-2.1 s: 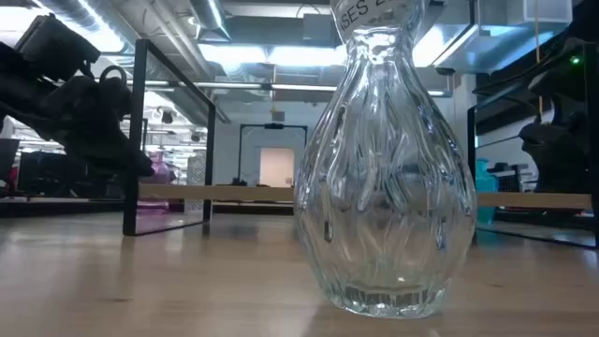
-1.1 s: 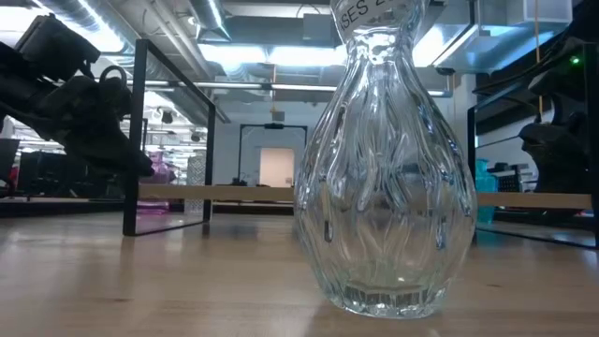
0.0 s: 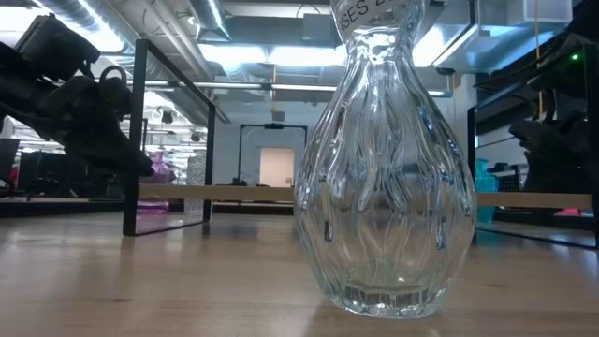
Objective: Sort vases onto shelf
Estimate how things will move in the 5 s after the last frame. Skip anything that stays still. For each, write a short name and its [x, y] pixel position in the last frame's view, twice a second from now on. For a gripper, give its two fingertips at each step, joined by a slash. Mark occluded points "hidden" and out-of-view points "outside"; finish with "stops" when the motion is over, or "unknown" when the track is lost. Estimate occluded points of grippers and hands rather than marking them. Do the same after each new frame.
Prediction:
robot's left gripper: [152, 175]/[150, 168] [157, 174]/[157, 168] [155, 175]/[157, 166] [177, 99]/[175, 84] outside outside outside stops
robot's right gripper: [517, 217]/[529, 224] [463, 164]/[472, 176] [467, 161]/[477, 172] [466, 40]/[471, 51] outside outside [461, 70]/[471, 68] [472, 133]/[490, 128] [476, 154]/[495, 147] [481, 164]/[499, 155] [468, 177]/[487, 170]

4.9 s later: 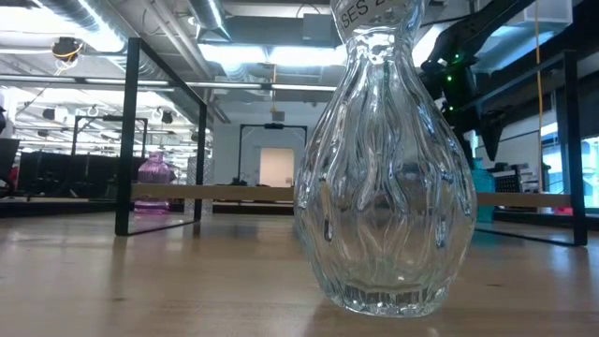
teal glass vase: [475, 190] [474, 189] [483, 185] [453, 111] [414, 50] [442, 49] [478, 62] [478, 99] [481, 106] stops
robot's right gripper: [470, 176]/[489, 169] [471, 177]/[481, 173] [482, 171]/[483, 170] [458, 97]/[459, 98] [423, 50]/[423, 51] [441, 22]/[442, 22] [474, 40]/[475, 40] [477, 77]/[478, 77] [482, 81]/[486, 82] stops

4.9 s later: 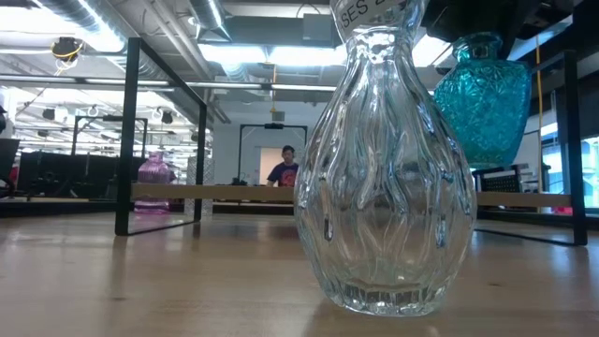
teal glass vase: [481, 104] [482, 106] [483, 118] [484, 128] [491, 129] stops
robot's right gripper: [482, 80]/[487, 82] [478, 79]/[490, 82] [474, 75]/[497, 81] [485, 78]/[501, 82] [485, 92]/[500, 95] [481, 76]/[496, 79] outside outside outside outside outside

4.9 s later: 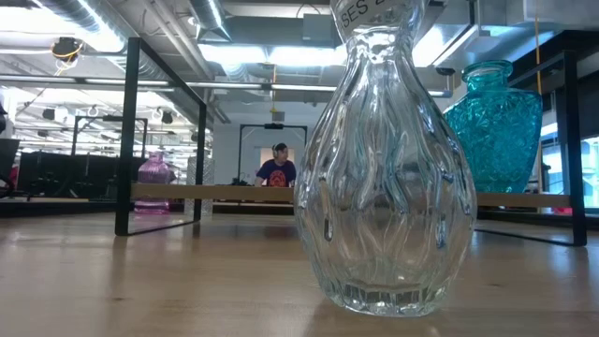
tall tapered pink glass vase: hidden [335, 64] hidden hidden hidden hidden hidden hidden hidden hidden [316, 168]
robot's right gripper: outside [387, 5]/[387, 5] [400, 54]/[400, 54] [403, 64]/[403, 64] [402, 62]/[405, 65] [400, 59]/[406, 68] [381, 46]/[389, 50] [334, 84]/[341, 89] [323, 138]/[331, 141] [321, 157]/[327, 159] [317, 147]/[317, 147]

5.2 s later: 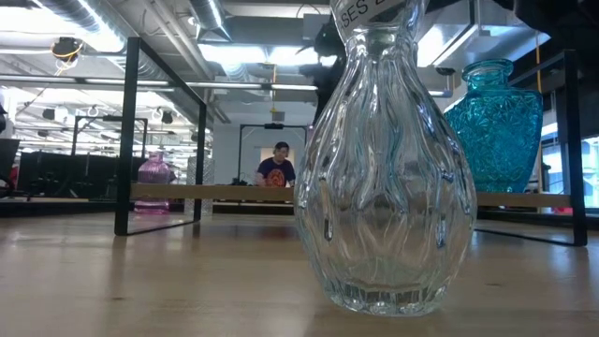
tall tapered pink glass vase: [316, 168] [304, 121] [291, 74] [286, 61] [282, 57] [288, 42] [301, 52] [298, 12] [302, 10] [326, 28] [308, 83]
robot's left gripper: outside [259, 26]/[260, 22] [282, 45]/[289, 38] [298, 40]/[305, 30] [300, 45]/[305, 38] [294, 22]/[297, 9] [300, 23]/[305, 9] outside outside outside [320, 56]/[337, 47]
robot's right gripper: [315, 128]/[315, 128] [316, 56]/[316, 56] [300, 26]/[300, 26] [298, 21]/[298, 21] [297, 15]/[297, 15] outside outside outside/[401, 4] outside/[409, 2] outside outside

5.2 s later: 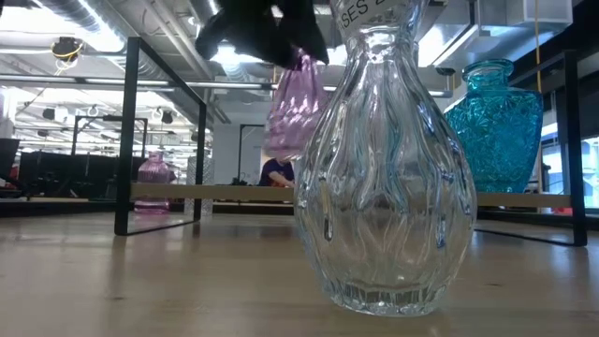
tall tapered pink glass vase: [297, 108] [301, 117] [304, 124] stops
clear diamond-patterned glass vase: [199, 183] [199, 183] [199, 183] [199, 183] [199, 183] [199, 183] [199, 183] [199, 183] [199, 183] [209, 171] [225, 153]
robot's left gripper: [309, 71]/[324, 65] [311, 82]/[328, 75] [315, 90]/[334, 81] [318, 89]/[338, 79] [315, 93]/[348, 75] [287, 26]/[313, 6] [220, 60]/[238, 54] [202, 130]/[217, 127] [197, 157]/[211, 155] [201, 156]/[212, 155] [257, 91]/[266, 84]

